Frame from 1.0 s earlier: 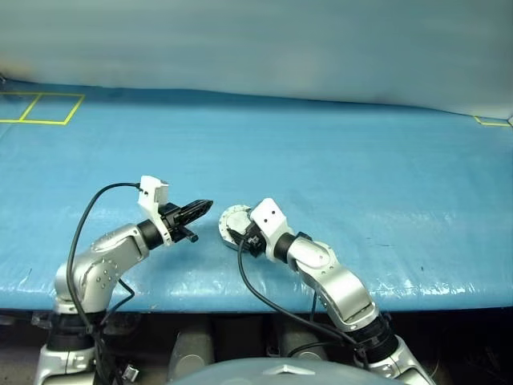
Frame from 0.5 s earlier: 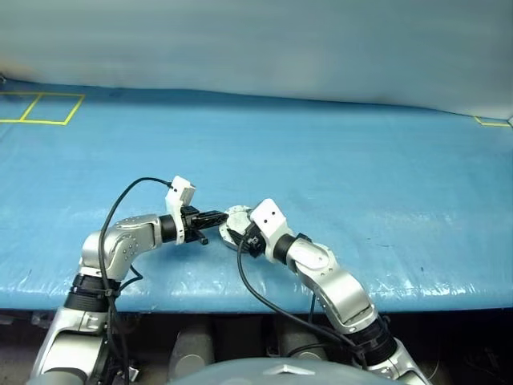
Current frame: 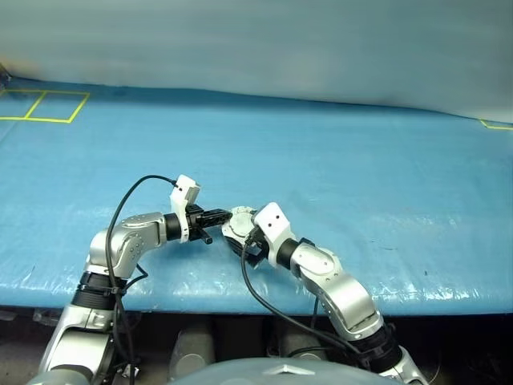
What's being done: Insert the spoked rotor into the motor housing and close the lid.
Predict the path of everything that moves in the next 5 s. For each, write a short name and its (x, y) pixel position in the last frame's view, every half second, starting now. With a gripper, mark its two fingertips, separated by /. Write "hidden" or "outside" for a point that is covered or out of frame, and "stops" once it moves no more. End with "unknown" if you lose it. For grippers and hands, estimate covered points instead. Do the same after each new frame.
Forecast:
round silver motor housing with lid: (244, 229) (244, 228) (245, 229) (244, 228) (242, 226) (241, 224) (246, 217) (247, 201) (241, 185) (228, 200) (219, 210)
left gripper: (232, 214)/(230, 217) (233, 214)/(230, 217) (234, 214)/(231, 218) (226, 205)/(223, 210) (214, 191)/(211, 196) (203, 176)/(200, 182) (200, 205)/(198, 214) (203, 197)/(206, 218) (206, 191)/(215, 214) (211, 190)/(220, 217) (225, 197)/(230, 222)
right gripper: (224, 236)/(252, 213) (256, 239)/(281, 230) (249, 232)/(262, 237) (248, 229)/(253, 239) (252, 227)/(255, 237) (255, 224)/(257, 235) (261, 217)/(262, 228) (262, 203)/(262, 215) (258, 187)/(258, 200) (245, 200)/(246, 213) (237, 210)/(239, 222)

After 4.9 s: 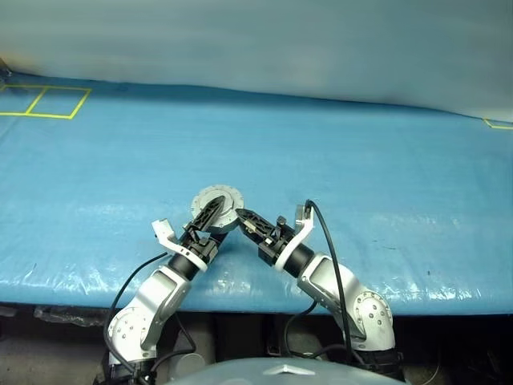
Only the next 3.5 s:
round silver motor housing with lid: (217, 209) (216, 207) (203, 195) (196, 181) (189, 167) (185, 168) (189, 167) (189, 167)
left gripper: (224, 196)/(230, 222) (221, 196)/(222, 217) (209, 184)/(209, 203) (203, 169)/(203, 186) (197, 154)/(196, 169) (180, 185)/(177, 193) (153, 211)/(177, 216) (151, 213)/(183, 221)
right gripper: (236, 209)/(238, 221) (241, 213)/(245, 225) (245, 218)/(253, 226) (245, 228)/(263, 224) (246, 237)/(273, 221) (245, 242)/(274, 224) (254, 238)/(282, 224) (262, 230)/(292, 217)

